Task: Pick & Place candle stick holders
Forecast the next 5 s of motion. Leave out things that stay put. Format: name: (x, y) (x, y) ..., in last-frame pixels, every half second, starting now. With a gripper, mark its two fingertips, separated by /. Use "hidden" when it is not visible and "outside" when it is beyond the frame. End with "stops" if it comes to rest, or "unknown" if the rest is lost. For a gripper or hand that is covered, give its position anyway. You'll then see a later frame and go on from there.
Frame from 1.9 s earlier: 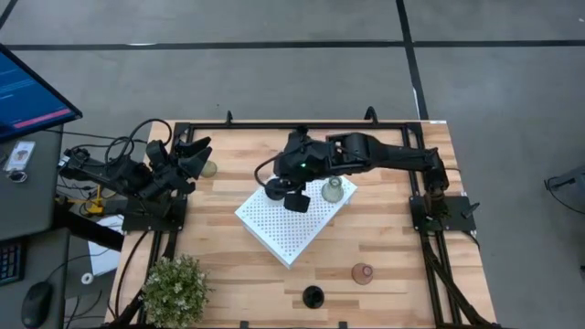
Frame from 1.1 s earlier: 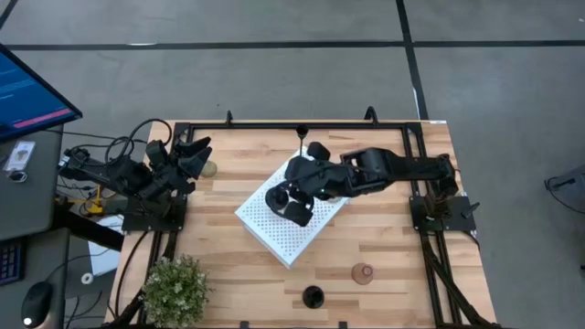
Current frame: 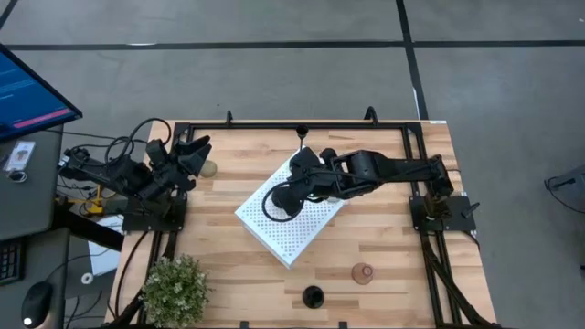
medium black candlestick holder: (285, 189) (282, 184) (281, 180) stops
robot's right gripper: (289, 178)/(294, 174) (282, 180)/(287, 175) (283, 170)/(287, 165) (283, 168)/(288, 163) (283, 170)/(288, 165) (280, 172)/(286, 165) (278, 177)/(287, 166) (285, 189)/(295, 176) (331, 255)/(336, 238) (353, 320)/(356, 302) (327, 315)/(331, 299)

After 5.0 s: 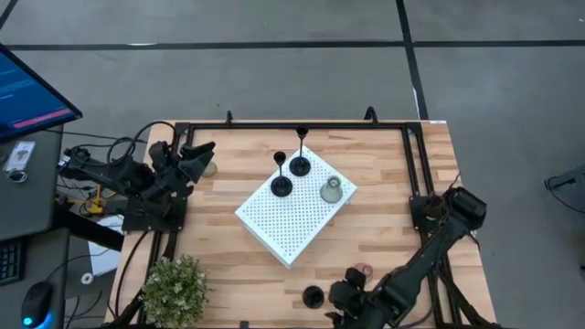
short black candlestick holder: (314, 297) (314, 297) (314, 297) (311, 299) (314, 303) (314, 304) (314, 304) (312, 305) (310, 305) (300, 287) (292, 266)
robot's left gripper: (215, 142)/(212, 152) (215, 144)/(212, 154) (215, 144)/(212, 154) (215, 144)/(212, 154) (215, 144)/(212, 154) (215, 144)/(212, 154) (215, 144)/(212, 154) (215, 144)/(212, 154) (215, 145)/(212, 156) (217, 206)/(200, 218) (259, 233)/(247, 247)
robot's right gripper: (327, 315)/(331, 299) (317, 305)/(321, 289) (310, 303)/(314, 288) (312, 295)/(312, 293) (314, 295)/(315, 294) (328, 315)/(329, 309) (315, 313)/(319, 298) (309, 303)/(311, 296) (305, 298)/(306, 296) (296, 279)/(297, 277) (288, 256)/(289, 255)

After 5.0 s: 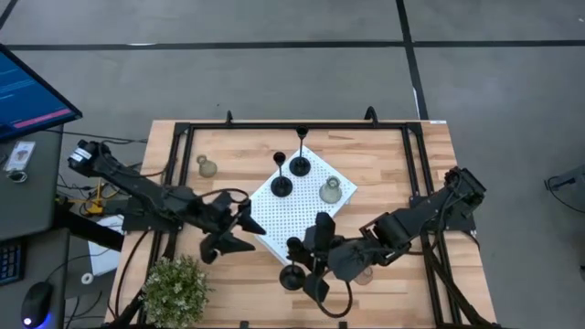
short black candlestick holder: (292, 266) (285, 255) (269, 251) (265, 250) (264, 243) (263, 235) (256, 216) (251, 199) (255, 201) (260, 203) (261, 202)
robot's left gripper: (259, 233)/(247, 247) (269, 237)/(259, 252) (270, 238)/(260, 253) (269, 241)/(262, 252) (265, 247)/(265, 248) (264, 237)/(264, 238) (252, 198)/(252, 199) (248, 193)/(248, 194) (258, 202)/(258, 202) stops
robot's right gripper: (288, 256)/(289, 255) (281, 245)/(282, 243) (267, 241)/(268, 239) (261, 239)/(262, 238) (261, 241)/(262, 239) (275, 260)/(277, 245) (301, 279)/(302, 265) (318, 270)/(321, 261) (312, 261)/(316, 252) stops

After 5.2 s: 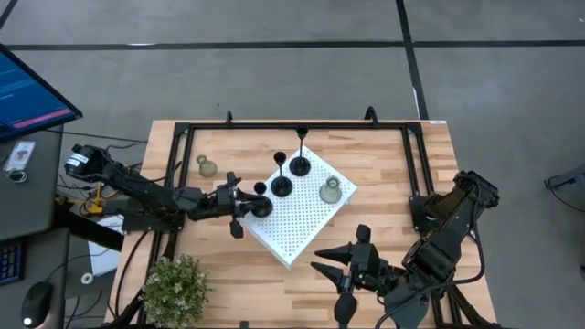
robot's left gripper: (262, 198)/(262, 199) (262, 197)/(262, 200) (263, 198)/(264, 206) (251, 182)/(254, 200) (227, 160)/(234, 176) (219, 150)/(229, 162) (218, 152)/(225, 164) stops
robot's right gripper: (312, 262)/(315, 253) (312, 264)/(315, 255) (312, 265)/(315, 256) (312, 267)/(315, 258) (314, 271)/(317, 261) (336, 259)/(341, 254) (377, 268)/(384, 261) (369, 274)/(379, 262) (367, 275)/(375, 263) (363, 276)/(369, 267) (361, 276)/(366, 267)

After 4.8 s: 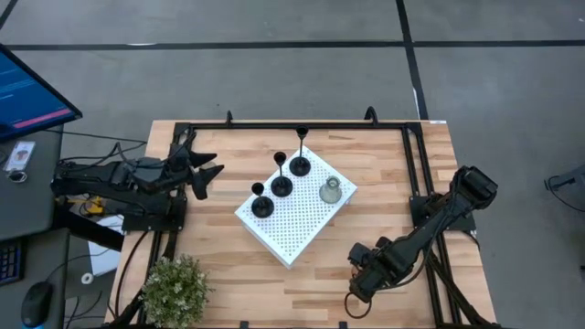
pink glass candle holder: (363, 273) hidden hidden hidden (310, 217) stops
robot's left gripper: (218, 155)/(225, 165) (219, 155)/(225, 165) (219, 155)/(225, 165) (219, 155)/(225, 165) (219, 154)/(225, 165) (219, 155)/(225, 165) (219, 155)/(225, 165) (220, 155)/(226, 166) (214, 151)/(223, 161) (222, 161)/(231, 166) (202, 140)/(212, 145)
robot's right gripper: (364, 276)/(369, 267) (352, 271)/(357, 262) (343, 257)/(347, 246) (322, 228)/(325, 218) (317, 215)/(321, 205) (312, 218)/(316, 208) (307, 214)/(312, 203) (304, 213)/(310, 200) (312, 206)/(319, 191) (329, 224)/(335, 207) (336, 237)/(341, 219)

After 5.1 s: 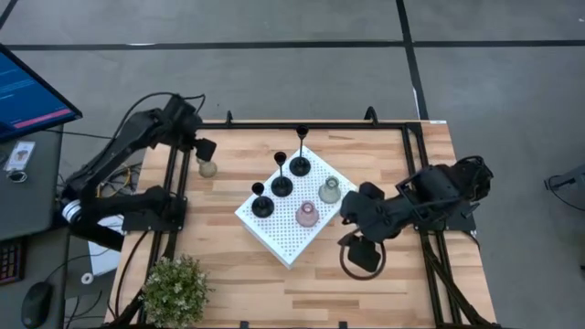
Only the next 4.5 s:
robot's left gripper: (199, 143)/(210, 148) (195, 142)/(206, 148) (195, 147)/(206, 152) (205, 156)/(214, 160) (201, 162)/(210, 167) (208, 159)/(216, 164) (210, 156)/(218, 162) (212, 160)/(217, 163) (213, 160)/(214, 161) (203, 155)/(204, 156)

